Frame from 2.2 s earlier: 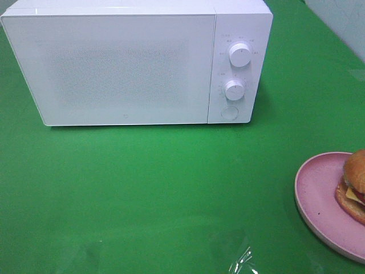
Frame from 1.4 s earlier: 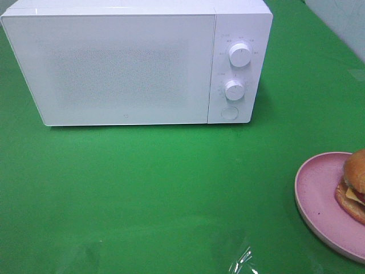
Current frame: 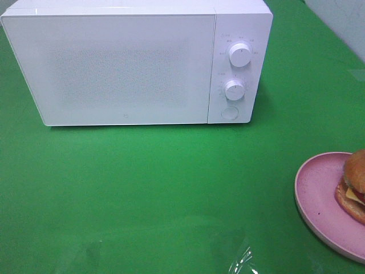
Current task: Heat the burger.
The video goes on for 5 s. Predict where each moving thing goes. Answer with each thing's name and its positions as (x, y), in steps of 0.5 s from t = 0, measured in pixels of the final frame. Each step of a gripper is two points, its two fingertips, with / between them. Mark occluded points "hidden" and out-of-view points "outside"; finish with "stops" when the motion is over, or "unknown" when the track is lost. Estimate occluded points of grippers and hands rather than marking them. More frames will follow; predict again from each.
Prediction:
black robot gripper: outside outside (318, 64)/(323, 62) (279, 83)/(284, 82) (260, 99)/(265, 98) (257, 107)/(261, 106) (255, 117)/(259, 115) (254, 126)/(255, 122) (248, 130)/(249, 126) (243, 126)/(244, 122) (237, 119)/(237, 115)

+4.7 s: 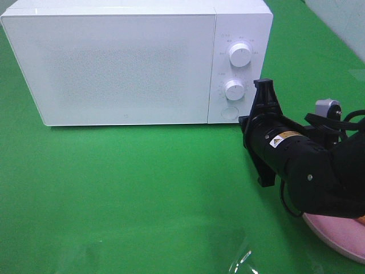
white microwave door: (116, 70) (116, 70) (116, 70) (116, 70) (116, 70) (116, 70) (116, 70) (111, 82) (94, 103) (74, 118) (70, 120)
black robot gripper: (241, 122)/(241, 118) (234, 118)/(234, 114) (228, 116)/(228, 112) (229, 113)/(229, 109) (231, 114)/(232, 110) (231, 114)/(231, 110) (229, 113)/(230, 109) (228, 113)/(229, 109) (228, 113)/(228, 109) (228, 113)/(228, 109) (223, 117)/(224, 113)

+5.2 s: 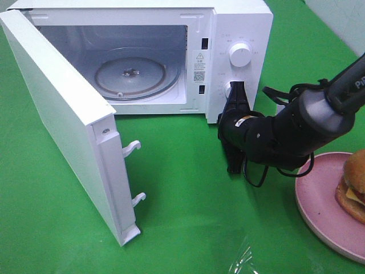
black robot gripper: (220, 120)/(221, 116) (214, 124)/(216, 121) (209, 138)/(211, 135) (255, 172)/(258, 169) (271, 195)/(287, 190) (274, 206)/(297, 196) (277, 218)/(306, 202) (277, 230)/(315, 208) (293, 220)/(307, 213) (301, 219)/(306, 214) (308, 216)/(313, 211)

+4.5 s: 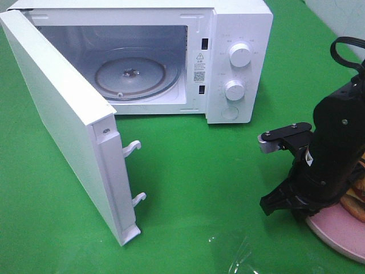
pink plate: (364, 206) (364, 201) (364, 196) (364, 187) (364, 182) (364, 180) (364, 172) (348, 160) (328, 148) (305, 143) (278, 145)
burger: (364, 186) (364, 181) (364, 175) (364, 166) hidden hidden (364, 151) (349, 140) (329, 125) (300, 117) (266, 117)
black robot gripper: (301, 219)/(306, 214) (308, 216)/(313, 211) (315, 213)/(320, 208) (323, 208)/(328, 204) (331, 208)/(335, 204) (339, 215)/(343, 210) (345, 215)/(348, 210) (340, 206)/(343, 200) (332, 194)/(334, 188) (319, 187)/(320, 180) (300, 185)/(301, 179)

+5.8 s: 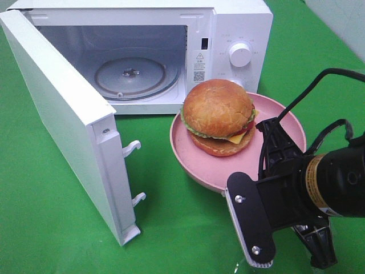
pink plate: (238, 142) (233, 142) (227, 142) (227, 138) (224, 126) (199, 123) (176, 117) (154, 111) (142, 101) (138, 91) (134, 84)
burger: (219, 117) (212, 119) (206, 122) (205, 118) (203, 105) (176, 103) (154, 98) (133, 90) (122, 80) (119, 71) (117, 64)
black robot gripper: (274, 179)/(274, 173) (275, 175)/(276, 169) (276, 171)/(277, 165) (276, 165)/(278, 158) (273, 150)/(275, 143) (247, 145)/(248, 138) (222, 137)/(223, 131) (198, 129)/(199, 122) (183, 116)/(185, 111) (177, 104)/(178, 99) (169, 95)/(170, 90)

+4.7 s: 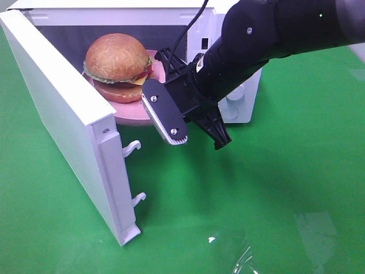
pink plate: (137, 87) (133, 81) (130, 77) (128, 72) (128, 65) (128, 61) (127, 63) (126, 66) stops
burger: (118, 68) (117, 61) (115, 58) (114, 54) (117, 50) (116, 47) (115, 49) (116, 51) stops
black robot gripper: (175, 100)/(176, 94) (165, 92)/(167, 87) (159, 89)/(160, 83) (152, 86)/(153, 80) (147, 79)/(149, 74) (144, 75)/(145, 70) (143, 78)/(144, 72) (141, 84)/(141, 67) (137, 91)/(137, 60) (136, 95)/(137, 58) (137, 98)/(139, 58)

